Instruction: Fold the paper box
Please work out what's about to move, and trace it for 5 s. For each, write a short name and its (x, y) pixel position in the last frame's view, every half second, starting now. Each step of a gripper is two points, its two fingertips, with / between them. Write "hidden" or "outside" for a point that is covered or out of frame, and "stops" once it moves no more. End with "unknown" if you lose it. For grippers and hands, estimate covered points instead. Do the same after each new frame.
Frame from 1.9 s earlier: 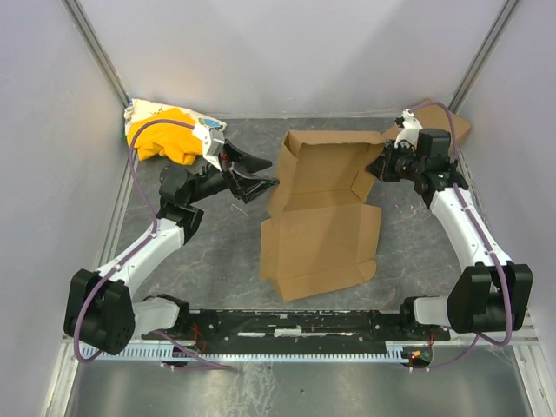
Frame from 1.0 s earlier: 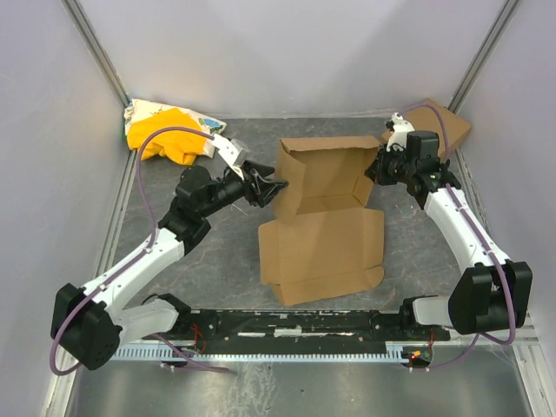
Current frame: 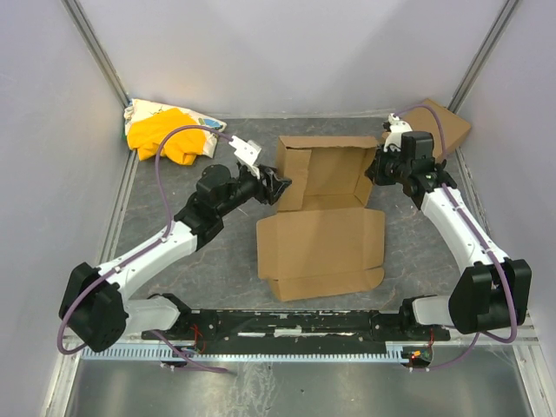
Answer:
brown cardboard box with open lid: (322, 215) (315, 211) (307, 212) (309, 214) (311, 216) (308, 215) (306, 214) (303, 220) (296, 226) stops
robot's left gripper: (277, 170)/(292, 181) (271, 166)/(275, 167) (264, 162)/(268, 163) (262, 166)/(267, 167) (262, 174)/(264, 174) (252, 174)/(274, 181) (240, 169)/(272, 177) (213, 162)/(249, 165) (196, 176)/(233, 178) (197, 182)/(233, 185) (198, 183)/(234, 186)
robot's right gripper: (365, 172)/(366, 172) (365, 175)/(366, 175) (358, 179)/(359, 179) (358, 180)/(359, 180) (358, 178)/(360, 178) (357, 174)/(358, 174) (358, 171)/(359, 171) (347, 179)/(353, 180) (340, 190)/(356, 190) (336, 159)/(351, 156) (348, 186)/(365, 185)

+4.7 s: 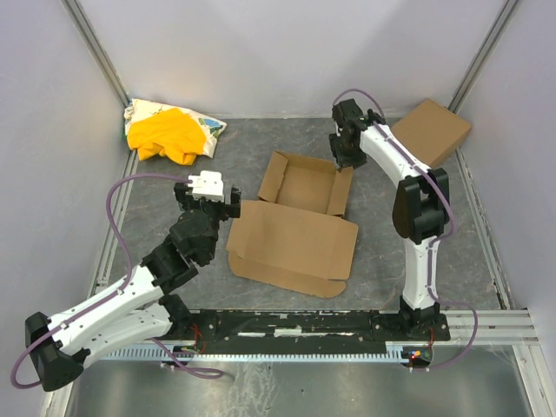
brown cardboard box with open lid: (295, 227) (295, 227) (294, 226) (305, 229) (307, 231) (308, 231) (308, 231) (308, 231) (306, 234) (290, 243) (290, 243)
robot's left gripper: (197, 182)/(233, 185) (197, 183)/(232, 187) (198, 183)/(234, 187) (205, 187)/(239, 193) (220, 179)/(252, 182) (236, 175)/(264, 177) (257, 178)/(275, 179) (263, 183)/(276, 184) (265, 186)/(267, 187) (256, 185)/(263, 190) (255, 184)/(262, 189)
robot's right gripper: (340, 169)/(355, 167) (343, 189)/(357, 191) (337, 190)/(344, 192) (351, 192)/(352, 192) (348, 201)/(366, 199) (358, 178)/(376, 180) (357, 187)/(374, 189) stops

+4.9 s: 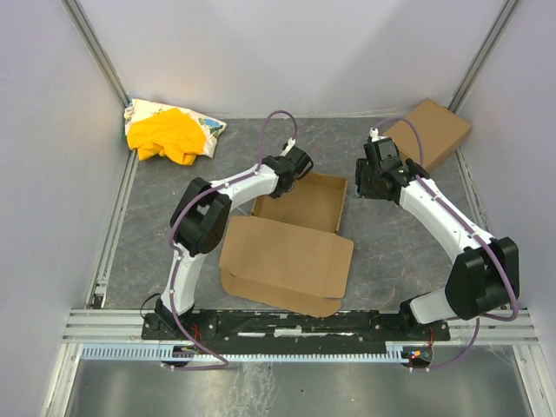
brown cardboard box with open lid: (290, 243) (288, 242) (288, 242) (288, 242) (288, 242) (288, 239) (264, 217) (256, 196) (246, 205) stops
robot's left gripper: (253, 183)/(263, 189) (253, 181)/(268, 190) (235, 160)/(261, 168) (205, 194)/(232, 201) (203, 194)/(230, 199) (202, 194)/(229, 198) (203, 193)/(230, 198) (203, 192)/(230, 197) (204, 192)/(231, 197) stops
robot's right gripper: (357, 191)/(374, 193) (355, 192)/(372, 193) (328, 167)/(343, 163) (307, 174)/(318, 167) (302, 173)/(313, 166) (300, 174)/(308, 170) (315, 182)/(319, 182) (301, 222)/(314, 223) (300, 156)/(316, 151) (292, 183)/(303, 176) (296, 190)/(303, 186)

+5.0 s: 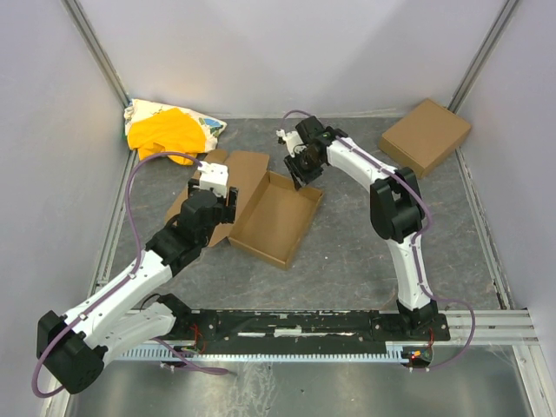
brown cardboard box with open lid: (248, 207) (268, 204) (288, 201) (289, 201) (289, 202) (290, 201) (291, 201) (288, 200) (293, 202) stops
robot's left gripper: (207, 194)/(231, 198) (225, 196)/(225, 196) (223, 197)/(238, 197) (210, 174)/(233, 167) (222, 184)/(239, 177) (231, 185)/(247, 179) (236, 171)/(252, 166) (214, 158)/(232, 153) (216, 162)/(233, 157) (217, 162)/(234, 157) (219, 176)/(240, 170)
robot's right gripper: (296, 189)/(303, 185) (317, 204)/(319, 203) (338, 222)/(341, 222) (331, 205)/(354, 206) (328, 193)/(343, 196) (325, 219)/(340, 220) (330, 218)/(346, 219) (328, 222)/(334, 222) (339, 220)/(344, 219) (334, 215)/(355, 212) (354, 156)/(372, 164)

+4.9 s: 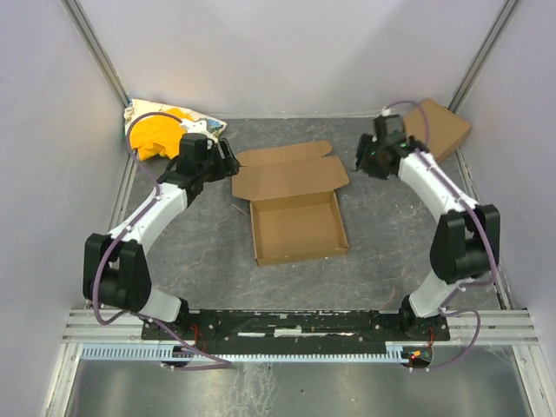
brown cardboard box with open lid: (293, 202) (293, 202) (293, 202) (292, 203) (292, 204) (294, 209) (291, 214) (296, 212) (300, 213) stops
robot's left gripper: (218, 170)/(239, 164) (219, 177)/(239, 171) (227, 180)/(244, 175) (230, 182)/(246, 176) (232, 183)/(248, 178) (245, 175)/(261, 173) (255, 172)/(271, 171) (236, 165)/(256, 165) (240, 179)/(258, 179) (250, 177)/(266, 177) (263, 174)/(278, 174)
robot's right gripper: (351, 168)/(368, 174) (336, 164)/(350, 171) (337, 162)/(346, 166) (337, 169)/(348, 173) (335, 170)/(337, 171) (332, 172)/(333, 172) (328, 176)/(329, 176) (339, 176)/(339, 176) (344, 176)/(344, 176) (330, 182)/(339, 182) (327, 182)/(337, 182)

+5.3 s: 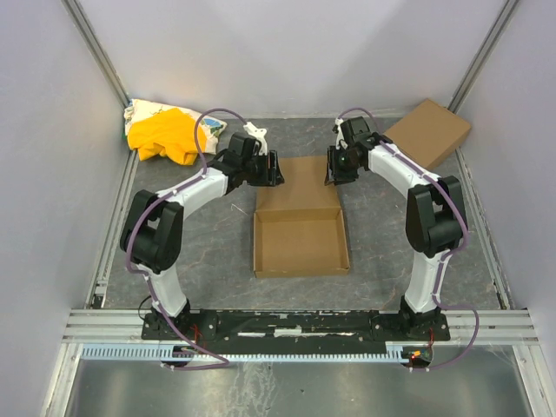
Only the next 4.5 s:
brown cardboard box with open lid: (300, 218) (300, 219) (287, 229) (279, 235) stops
robot's left gripper: (269, 180)/(284, 181) (270, 186)/(285, 187) (273, 189)/(288, 190) (274, 196)/(289, 197) (272, 196)/(287, 197) (272, 196)/(287, 197) (274, 197)/(289, 198) (262, 183)/(280, 186) (209, 190)/(229, 187) (205, 216)/(225, 211)
robot's right gripper: (325, 182)/(335, 183) (323, 184)/(333, 184) (311, 189)/(321, 189) (316, 174)/(329, 174) (294, 161)/(303, 161) (297, 164)/(301, 164) (308, 166)/(313, 166) (322, 184)/(329, 184) (316, 186)/(321, 186) (312, 187)/(318, 186)

